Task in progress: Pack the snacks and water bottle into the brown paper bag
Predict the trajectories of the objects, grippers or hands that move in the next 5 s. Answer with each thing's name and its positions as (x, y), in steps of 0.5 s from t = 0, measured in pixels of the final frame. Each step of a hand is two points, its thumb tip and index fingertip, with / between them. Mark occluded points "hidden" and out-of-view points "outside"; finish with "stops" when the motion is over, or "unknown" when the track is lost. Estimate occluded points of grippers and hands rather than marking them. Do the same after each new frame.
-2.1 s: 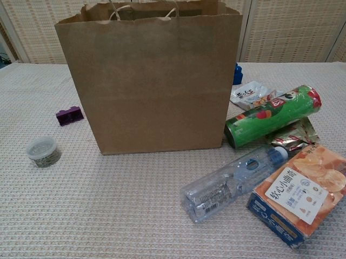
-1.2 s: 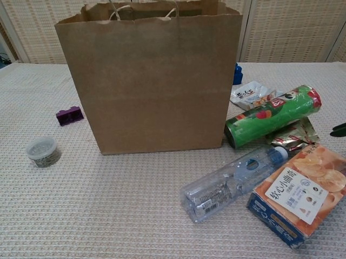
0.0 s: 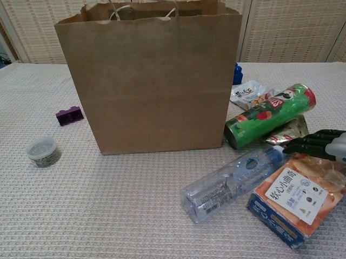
orange and blue cookie box: (302, 195) (302, 195) (308, 206) (309, 208) (323, 172) hidden hidden hidden hidden (136, 3) (142, 1)
clear plastic water bottle: (232, 182) (229, 192) stops
five-fingered robot hand: (345, 210)/(283, 152) (341, 219)/(275, 156) (345, 229)/(292, 168) (345, 227)/(282, 166) (345, 190)/(307, 136) outside outside outside outside outside outside

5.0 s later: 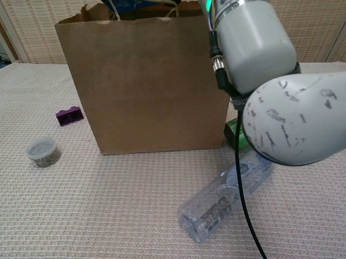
orange and blue cookie box: (142, 1) (162, 9) (162, 12) hidden hidden hidden hidden hidden hidden hidden hidden
green Pringles can: (271, 118) (271, 118) (271, 118) (271, 118) (271, 118) (271, 118) (271, 118) (280, 104) (302, 66) hidden hidden
brown paper bag: (152, 77) (158, 71) (155, 74) (152, 77) stops
five-fingered robot hand: outside outside outside outside outside (295, 122)/(261, 74) (283, 134)/(245, 92) (290, 124)/(259, 85) (304, 82)/(290, 48) outside outside

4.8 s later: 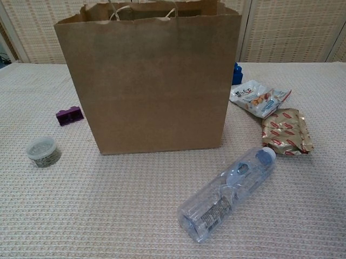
gold foil snack packet: (286, 132) (286, 132) (286, 132) (286, 132) (286, 132) (286, 132) (286, 132) (286, 132) (284, 134) (282, 131) (323, 79)
five-fingered robot hand: outside outside outside outside outside (322, 98)/(285, 35) (322, 155)/(275, 101) (315, 158)/(275, 112) (296, 158)/(265, 122) (284, 140)/(265, 126) (316, 66)/(308, 53)

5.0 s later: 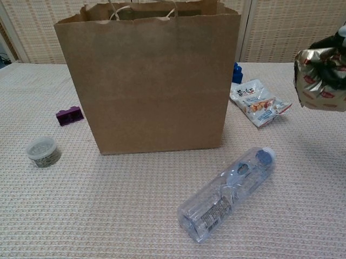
gold foil snack packet: (323, 79) hidden hidden (192, 6) hidden hidden hidden hidden hidden hidden hidden
clear plastic water bottle: (227, 193) (227, 193) (227, 193) (227, 193) (227, 193) (227, 193) (227, 193) (227, 193) (227, 193) (228, 192) (242, 178)
five-fingered robot hand: (316, 66)/(308, 53) outside outside outside outside (284, 2)/(276, 0) (302, 72)/(278, 17) (318, 154)/(258, 91) (298, 203)/(225, 147) (262, 212)/(203, 168) (245, 196)/(218, 171)

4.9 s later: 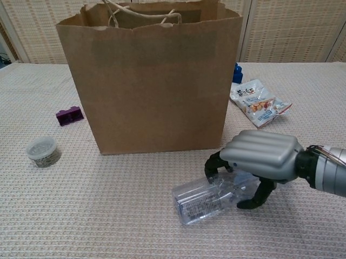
clear plastic water bottle: (232, 188) (278, 141) hidden hidden (222, 0) (200, 1) (170, 4) (189, 6) (188, 8) (172, 10) (150, 3)
five-fingered robot hand: (237, 206)/(210, 180) (275, 162)/(250, 135) outside outside outside outside outside outside (161, 8)/(173, 0) (152, 16)/(165, 0) outside

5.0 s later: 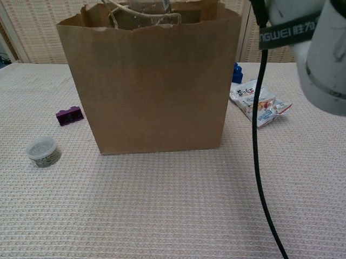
white peanut snack packet: (259, 103) (259, 103) (259, 103) (259, 103) (259, 103) (259, 103) (254, 95) (263, 62) hidden hidden (184, 6)
five-fingered robot hand: outside outside (288, 45)/(300, 0) (279, 101)/(283, 52) (262, 110)/(271, 65) (245, 120)/(258, 80) (242, 108)/(250, 84) (251, 68)/(257, 58) outside outside (178, 16)/(176, 0)

